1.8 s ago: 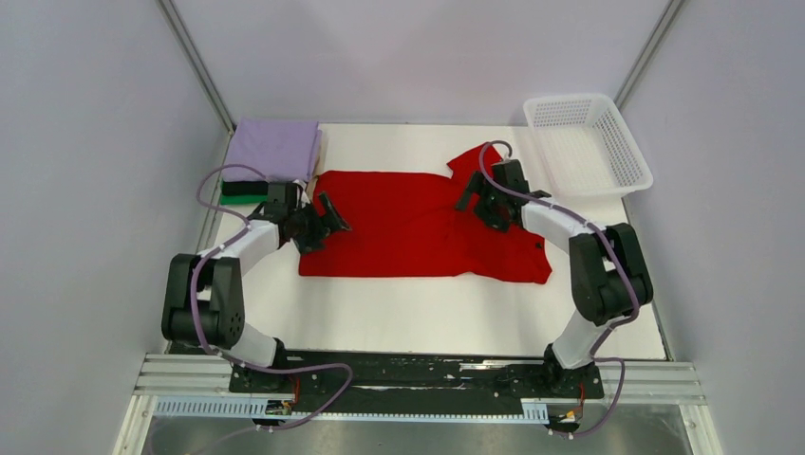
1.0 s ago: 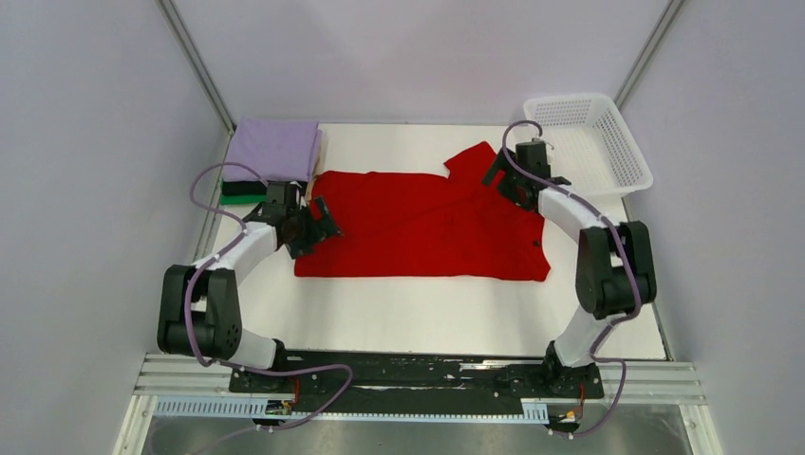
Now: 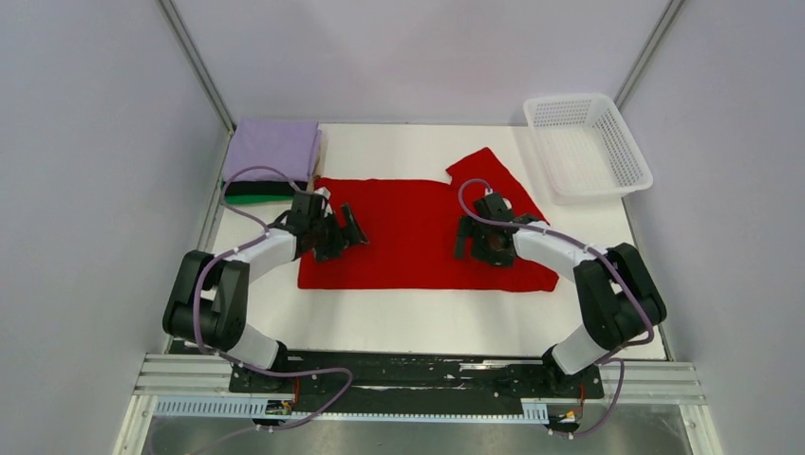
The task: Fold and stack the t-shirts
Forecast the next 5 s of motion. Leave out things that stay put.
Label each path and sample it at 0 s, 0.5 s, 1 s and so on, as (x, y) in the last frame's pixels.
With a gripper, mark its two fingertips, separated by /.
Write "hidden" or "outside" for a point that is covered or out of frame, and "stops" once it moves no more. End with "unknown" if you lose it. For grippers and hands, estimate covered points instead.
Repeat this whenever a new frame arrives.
red t-shirt: (433, 234) (426, 272) (426, 286) (429, 287) (435, 283) (438, 278) stops
robot's left gripper: (342, 254)/(368, 242) (326, 293)/(353, 279) (320, 307)/(347, 290) (317, 318)/(343, 299) (318, 319)/(344, 299) (320, 306)/(346, 286) (302, 232)/(330, 216) (308, 218)/(329, 208) (314, 220)/(329, 215) (322, 220)/(323, 220) (327, 222)/(327, 222)
robot's right gripper: (458, 258)/(492, 265) (453, 304)/(489, 313) (457, 321)/(494, 335) (476, 308)/(513, 321) (480, 301)/(516, 314) (483, 278)/(519, 291) (488, 255)/(523, 269) (490, 258)/(525, 272) (492, 260)/(527, 275) (494, 260)/(530, 275) (491, 218)/(525, 234)

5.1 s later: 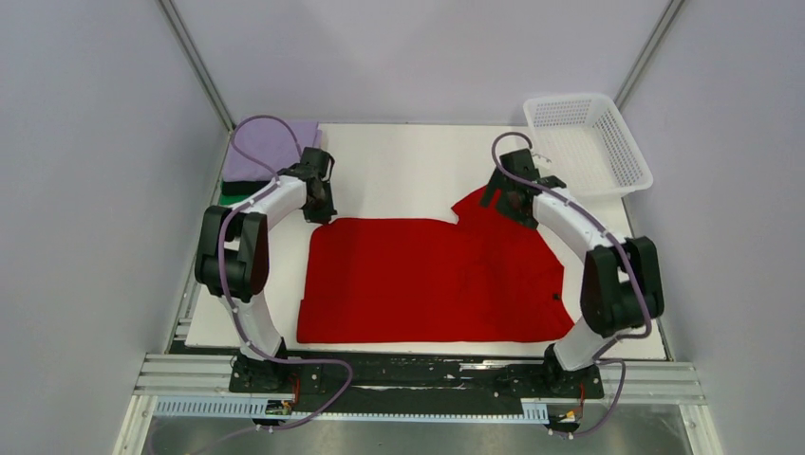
red t-shirt: (439, 277) (439, 277) (439, 277) (438, 277) (436, 282) (433, 292) (435, 298) (435, 299) (435, 299) (435, 299) (430, 290)
robot's left gripper: (327, 222)/(327, 222) (329, 223)/(329, 223) (328, 223)/(328, 223) (328, 223)/(328, 223) (325, 233)/(325, 233) (318, 249)/(318, 249) (313, 262)/(313, 262) (310, 281)/(310, 281) (287, 276)/(321, 261) (345, 279)/(373, 270) (343, 291)/(370, 281)
robot's right gripper: (489, 207)/(522, 222) (475, 184)/(493, 189) (486, 188)/(492, 189) (496, 195)/(497, 195) (510, 221)/(511, 222) (524, 253)/(525, 253) (528, 276)/(528, 277) (523, 299)/(527, 300) (504, 296)/(544, 311) (489, 286)/(520, 309) (482, 260)/(512, 280)

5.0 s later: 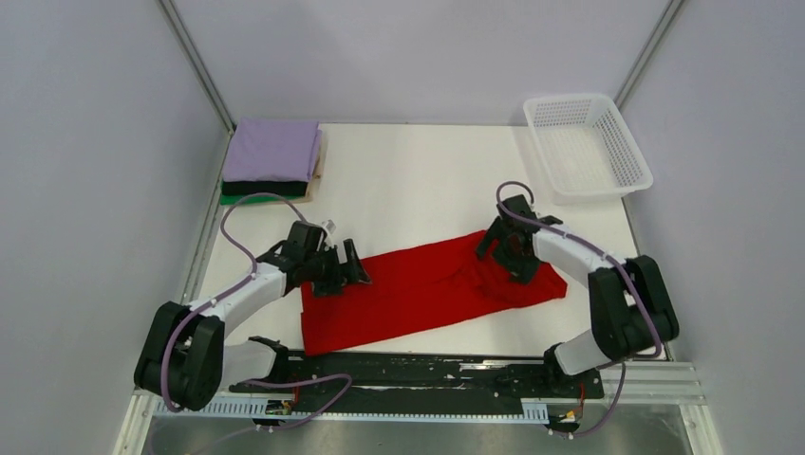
red t-shirt: (430, 290) (408, 252) (412, 239) (420, 230) (420, 230) (420, 230) (420, 230) (420, 230) (419, 236) (418, 231) (420, 213)
robot's left gripper: (343, 291)/(370, 281) (350, 304)/(376, 292) (398, 304)/(425, 300) (400, 303)/(429, 305) (354, 303)/(384, 302) (356, 321)/(375, 321) (371, 320)/(371, 320) (372, 324)/(372, 324) (368, 339)/(368, 339) (379, 310)/(379, 310) (382, 249)/(382, 249)
robot's right gripper: (482, 259)/(512, 279) (446, 181)/(475, 193) (421, 149)/(446, 159) (427, 146)/(455, 153) (446, 197)/(476, 207) (442, 289)/(467, 299) (441, 324)/(460, 331) (447, 331)/(453, 333) (450, 342)/(451, 343) (443, 311)/(444, 312) (452, 249)/(452, 249)

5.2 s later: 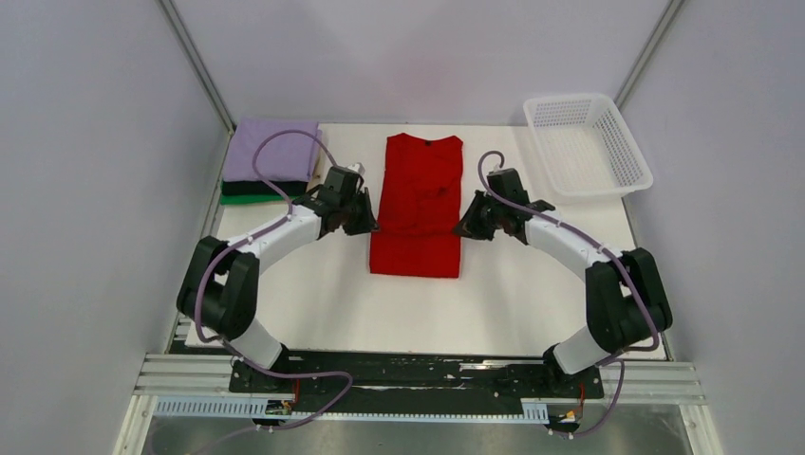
robot's left gripper: (378, 228)/(378, 228) (381, 206)/(381, 206) (382, 201)/(383, 201) (366, 180)/(394, 175) (347, 236)/(375, 230) (339, 257)/(368, 249) (349, 259)/(374, 251) (371, 252)/(379, 249) (377, 253)/(377, 253) (377, 254)/(377, 254) (372, 264)/(372, 264)
robot's right gripper: (454, 230)/(455, 231) (456, 211)/(456, 211) (455, 204)/(457, 206) (453, 181)/(475, 199) (413, 214)/(439, 223) (388, 177)/(410, 188) (424, 191)/(450, 202) (448, 236)/(477, 247) (443, 244)/(469, 255) (448, 257)/(458, 260) (448, 267)/(449, 267)

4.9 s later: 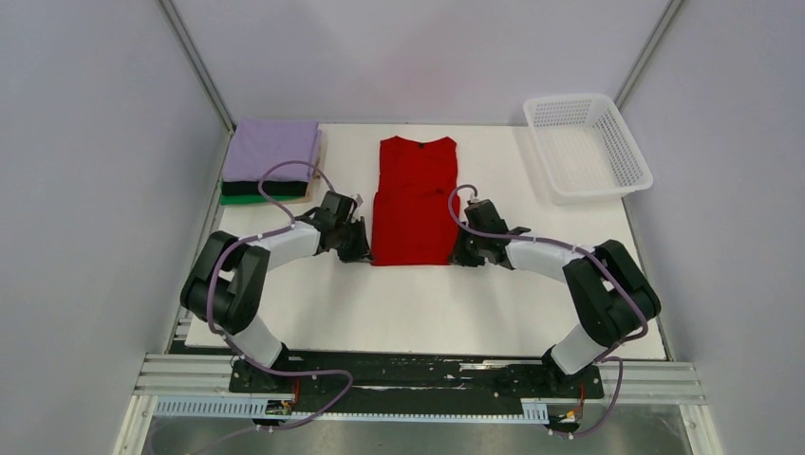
red t-shirt: (416, 202) (406, 237) (399, 257) (398, 254) (399, 250) (400, 246) (401, 244) (401, 244) (404, 250) (409, 260) (407, 259)
robot's left gripper: (374, 260)/(374, 260) (349, 280)/(349, 280) (342, 260)/(342, 260) (348, 227)/(348, 227) (354, 209)/(354, 209) (363, 205)/(363, 205) (351, 190)/(379, 183) (376, 244)/(400, 242) (382, 265)/(405, 263) (376, 252)/(404, 252) (372, 239)/(397, 232)
robot's right gripper: (449, 260)/(449, 260) (434, 301)/(435, 301) (435, 280)/(436, 280) (443, 250)/(444, 250) (447, 229)/(448, 229) (448, 220)/(449, 221) (443, 204)/(463, 219) (416, 206)/(437, 221) (421, 207)/(442, 225) (433, 202)/(456, 217) (430, 258)/(448, 275)

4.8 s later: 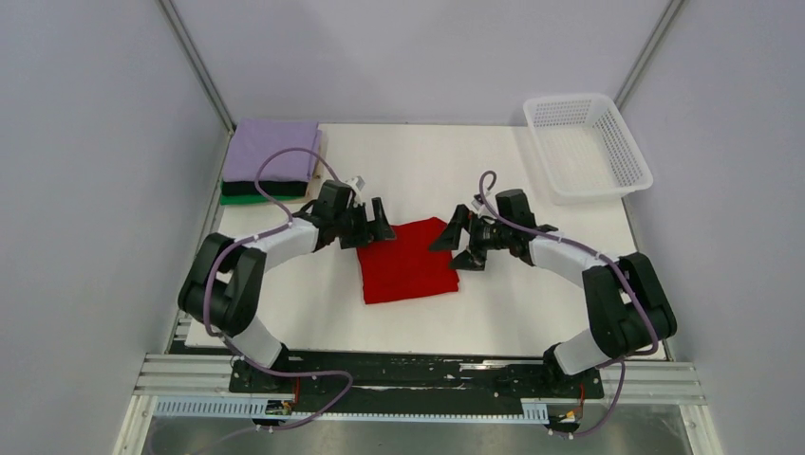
red t-shirt: (407, 260) (407, 257) (407, 256) (409, 256) (412, 255) (377, 220) (341, 185) (305, 149) (293, 125) (290, 120) (291, 132)
robot's left gripper: (369, 242)/(396, 236) (373, 235)/(398, 229) (346, 223)/(376, 218) (348, 262)/(376, 257) (385, 256)/(385, 256) (365, 215)/(365, 215) (319, 159)/(319, 159) (297, 130)/(297, 130) (288, 104)/(288, 104) (282, 103)/(282, 103) (273, 124)/(273, 124)
robot's right gripper: (429, 247)/(447, 263) (434, 274)/(454, 292) (452, 248)/(478, 260) (483, 234)/(512, 246) (492, 236)/(524, 248) (496, 239)/(529, 250) stops

